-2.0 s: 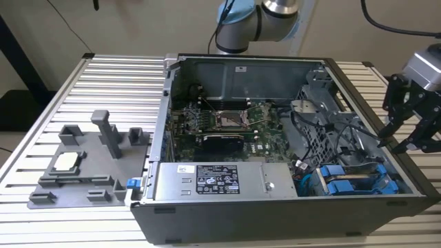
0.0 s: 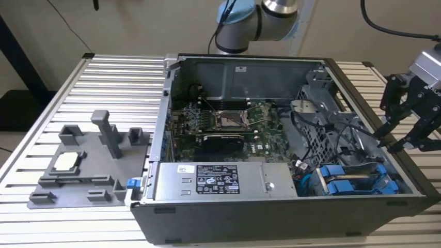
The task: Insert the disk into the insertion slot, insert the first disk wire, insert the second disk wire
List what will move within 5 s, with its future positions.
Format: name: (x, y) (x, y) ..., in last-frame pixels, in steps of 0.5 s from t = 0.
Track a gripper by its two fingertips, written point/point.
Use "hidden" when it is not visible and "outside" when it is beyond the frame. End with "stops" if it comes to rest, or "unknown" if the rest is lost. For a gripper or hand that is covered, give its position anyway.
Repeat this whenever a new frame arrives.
thin black disk cable: (353, 128) (353, 128) (353, 128) (353, 128) (353, 128) (352, 129) (349, 130) (347, 131) (344, 132) (342, 134) (342, 135)
gripper: (379, 136)/(392, 150) (380, 136)/(393, 150) (380, 136)/(392, 150) (383, 140)/(389, 146) (384, 141)/(388, 145) (384, 141)/(388, 145) (384, 141)/(388, 145) (378, 141)/(382, 146) (370, 142)/(374, 147) (367, 145)/(371, 150) (369, 150)/(373, 155)

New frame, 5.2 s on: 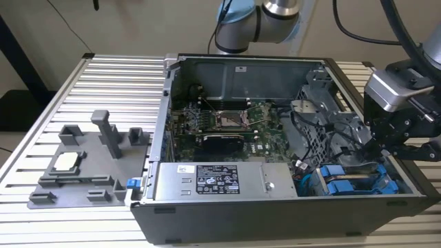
gripper: (369, 152)/(373, 157) (369, 154)/(373, 159) (367, 157)/(371, 161) (367, 158)/(370, 163) (367, 159)/(371, 164) (367, 161)/(370, 166) stops

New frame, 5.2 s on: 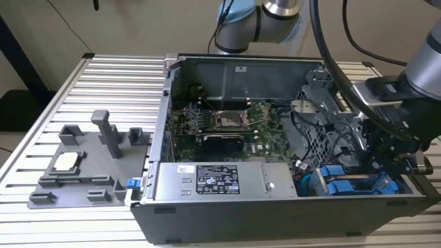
gripper: (365, 164)/(367, 169) (364, 165)/(366, 170) (364, 162)/(369, 170) (371, 154)/(376, 163) (378, 146)/(384, 155) (383, 140)/(389, 149) (382, 139)/(388, 148) (375, 130)/(380, 139) (368, 122)/(373, 130) (361, 120)/(366, 128) (349, 121)/(354, 128)

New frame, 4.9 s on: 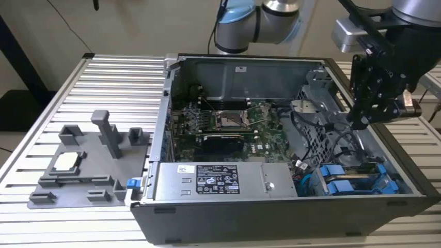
gripper: (352, 121)/(356, 128) (341, 121)/(345, 128) (333, 121)/(337, 129) (328, 122)/(332, 130) (325, 124)/(329, 132) (323, 126)/(327, 133) (323, 126)/(327, 134) (326, 127)/(331, 135) stops

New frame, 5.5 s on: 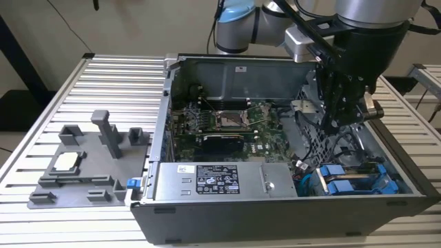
black disk cable with wide connector: (309, 126) (311, 127) (314, 129) (319, 131) (324, 132) (328, 134) (332, 136) stops
gripper: (327, 129)/(329, 132) (328, 130)/(330, 133) (334, 135)/(336, 138) (340, 141)/(342, 144) (347, 147)/(349, 150) (355, 153)/(357, 156) (363, 159)/(366, 162) (368, 162)/(371, 165) (368, 161)/(371, 165) (365, 157)/(367, 161) (364, 155)/(366, 158)

